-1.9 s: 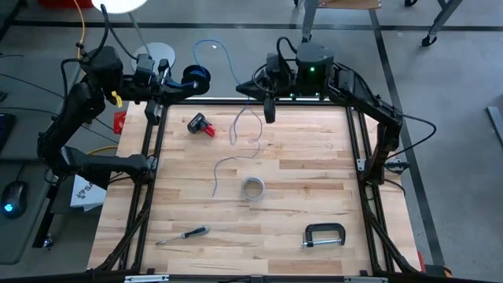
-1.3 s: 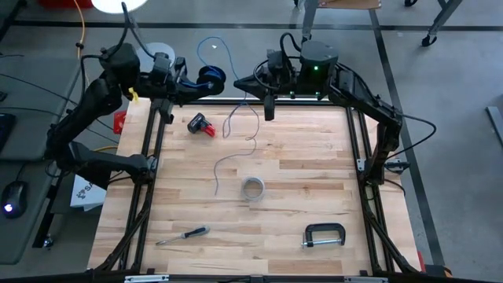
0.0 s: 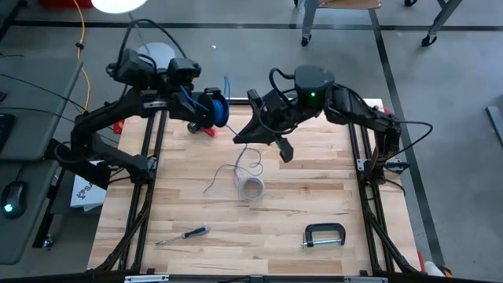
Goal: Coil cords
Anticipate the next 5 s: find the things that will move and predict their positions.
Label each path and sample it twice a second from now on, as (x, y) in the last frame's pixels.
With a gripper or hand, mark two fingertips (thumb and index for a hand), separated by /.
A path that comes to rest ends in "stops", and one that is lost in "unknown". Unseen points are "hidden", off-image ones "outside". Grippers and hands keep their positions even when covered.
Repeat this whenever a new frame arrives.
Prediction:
black spool of blue wire: (214, 108) (234, 108) (237, 110) (229, 115) (220, 119) (209, 107) (193, 93) (189, 87) (188, 83) (189, 79) (195, 73)
loose blue wire: (240, 154) (244, 155) (245, 156) (244, 157) (243, 159) (239, 151) (236, 148) (232, 150) (226, 152) stops
robot's left gripper: (200, 122)/(200, 122) (225, 116)/(225, 116) (224, 119)/(224, 119) (220, 133)/(220, 133) (206, 130)/(206, 130) (180, 105)/(179, 105) (179, 101)/(179, 101) (180, 97)/(180, 97) (177, 97)/(177, 97) (182, 92)/(182, 92) (197, 94)/(196, 94)
robot's right gripper: (235, 140)/(235, 140) (233, 142)/(233, 142) (237, 153)/(237, 153) (236, 157)/(236, 157) (236, 150)/(236, 150) (229, 127)/(229, 124) (232, 120)/(235, 106) (239, 108)/(243, 95) (237, 109)/(243, 96) (215, 107)/(219, 95) (208, 107)/(213, 95)

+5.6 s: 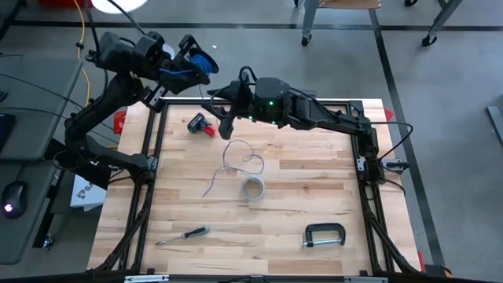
black spool of blue wire: (201, 66) (200, 61) (200, 61) (200, 67) (201, 70) (202, 71) (203, 68) (202, 62) (201, 71) (198, 90) (209, 112)
loose blue wire: (229, 151) (227, 149) (226, 150) (226, 151) (226, 152) (227, 153) (229, 152) (229, 152) (233, 153) (238, 154) (242, 154)
robot's left gripper: (200, 81)/(200, 81) (201, 76)/(201, 76) (200, 76)/(200, 76) (200, 82)/(200, 82) (200, 85)/(200, 85) (202, 88)/(202, 88) (204, 83)/(204, 83) (204, 79)/(204, 79) (197, 68)/(197, 68) (194, 97)/(194, 97) (196, 122)/(196, 122)
robot's right gripper: (203, 104)/(208, 92) (202, 100)/(206, 92) (202, 102)/(205, 94) (199, 111)/(201, 102) (202, 111)/(204, 102) (201, 110)/(204, 101) (201, 113)/(203, 105) (202, 110)/(202, 109) (214, 127)/(214, 127) (232, 128)/(232, 128) (240, 115)/(240, 115)

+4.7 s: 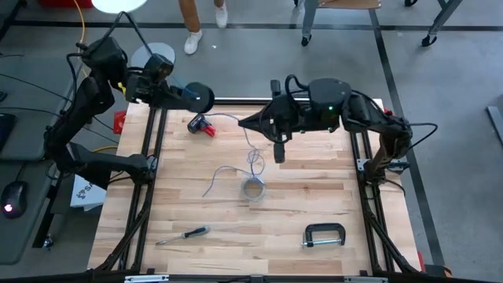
black spool of blue wire: (197, 97) (217, 122) (238, 130) (232, 107) (224, 88) (213, 77) (204, 71) (205, 69) stops
loose blue wire: (240, 154) (244, 154) (245, 159) (240, 155) (236, 152) (232, 148) (229, 145) stops
human hand on the left: outside outside (142, 7)/(140, 13) (130, 24)/(130, 31) (114, 44)/(114, 52) (98, 59)/(96, 70) (93, 64)/(91, 73) stops
robot's left gripper: (190, 106)/(190, 106) (203, 127)/(203, 127) (223, 135)/(223, 135) (221, 117)/(221, 117) (212, 97)/(212, 97) (206, 92)/(206, 92) (198, 86)/(198, 86) (198, 84)/(198, 84) stops
robot's right gripper: (239, 125)/(239, 125) (240, 111)/(240, 111) (236, 108)/(236, 108) (229, 112)/(229, 107) (225, 114)/(227, 101) (219, 110)/(222, 97) (214, 109)/(218, 97) (214, 109)/(217, 97) (212, 104)/(212, 104) (210, 110)/(212, 103) (218, 107)/(224, 93)

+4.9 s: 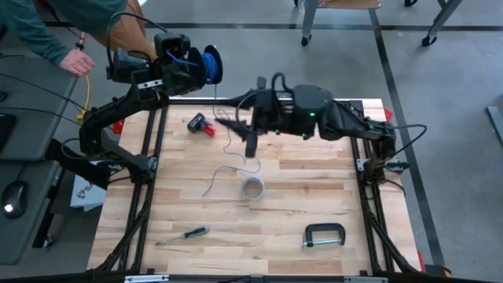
black spool of blue wire: (205, 67) (207, 68) (207, 67) (222, 46) (219, 53) (216, 61) (215, 76) (224, 117) (229, 122) (227, 120) (224, 134)
loose blue wire: (229, 144) (229, 145) (233, 145) (241, 146) (244, 146) (246, 145) (249, 145) (248, 146) (243, 148) (238, 152) (236, 159)
robot's left gripper: (199, 82)/(199, 82) (201, 82)/(200, 82) (200, 82)/(200, 82) (216, 60)/(216, 60) (204, 40)/(204, 40) (211, 35)/(211, 35) (204, 89)/(204, 89) (210, 122)/(210, 122) (223, 136)/(223, 136) (212, 130)/(212, 130) (207, 141)/(207, 141)
robot's right gripper: (215, 117)/(219, 101) (211, 106)/(216, 93) (213, 102)/(213, 101) (232, 113)/(232, 113) (239, 113)/(239, 113) (237, 116)/(237, 116) (251, 115)/(251, 115) (251, 105)/(251, 105) (234, 102)/(234, 102) (229, 101)/(229, 101) (224, 106)/(224, 105)

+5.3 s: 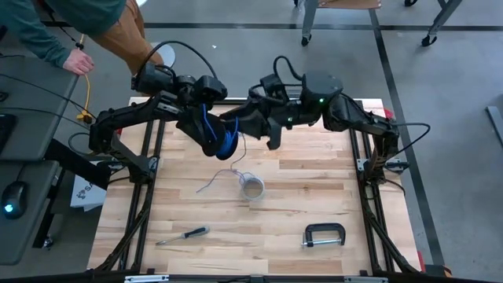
black spool of blue wire: (222, 142) (212, 146) (190, 115) (178, 78) (189, 77) (201, 76) (210, 78) (212, 75) (212, 77) (212, 80) (220, 78)
loose blue wire: (234, 164) (237, 153) (220, 143) (218, 138) (218, 140) (217, 141) (218, 145) (220, 144) (230, 128) (243, 109) (243, 105)
robot's left gripper: (205, 145)/(205, 145) (204, 155)/(204, 155) (179, 133)/(179, 133) (174, 99)/(174, 99) (184, 94)/(184, 94) (196, 94)/(195, 94) (202, 97)/(202, 97) (202, 96)/(202, 96) (200, 98)/(199, 98) (199, 100)/(199, 100) (207, 96)/(207, 96)
robot's right gripper: (224, 122)/(222, 117) (231, 109)/(230, 102) (227, 93)/(229, 85) (245, 110)/(248, 98) (237, 82)/(243, 67) (218, 98)/(223, 82) (215, 96)/(220, 80) (218, 82)/(218, 82) (229, 66)/(229, 66) (244, 50)/(244, 50) (249, 43)/(249, 43)

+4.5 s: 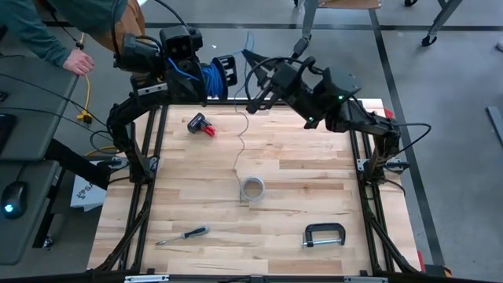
black spool of blue wire: (212, 80) (220, 78) (240, 78) (256, 95) (261, 113) (262, 119) (249, 98) (237, 77) (225, 56) (222, 50) (220, 45)
loose blue wire: (243, 109) (243, 105) (244, 108) (252, 118) (252, 130) (253, 143) (249, 143) (246, 142) (242, 141) stops
human hand on the right: outside outside outside outside (493, 34)/(495, 39) (429, 32)/(432, 40) (393, 23)/(396, 30) (357, 14)/(359, 20) (321, 5)/(322, 10) outside outside
robot's left gripper: (199, 100)/(199, 100) (207, 96)/(207, 96) (230, 94)/(230, 94) (240, 106)/(240, 106) (243, 122)/(243, 122) (242, 126)/(242, 126) (207, 87)/(207, 87) (210, 64)/(210, 64) (223, 72)/(223, 73) (220, 64)/(220, 64) (221, 62)/(221, 62)
robot's right gripper: (244, 50)/(244, 50) (249, 43)/(249, 43) (245, 55)/(245, 55) (251, 67)/(251, 67) (257, 87)/(257, 87) (260, 107)/(260, 107) (258, 99)/(264, 90) (232, 101)/(238, 83) (222, 81)/(232, 67) (220, 85)/(226, 75) (222, 83)/(225, 79)

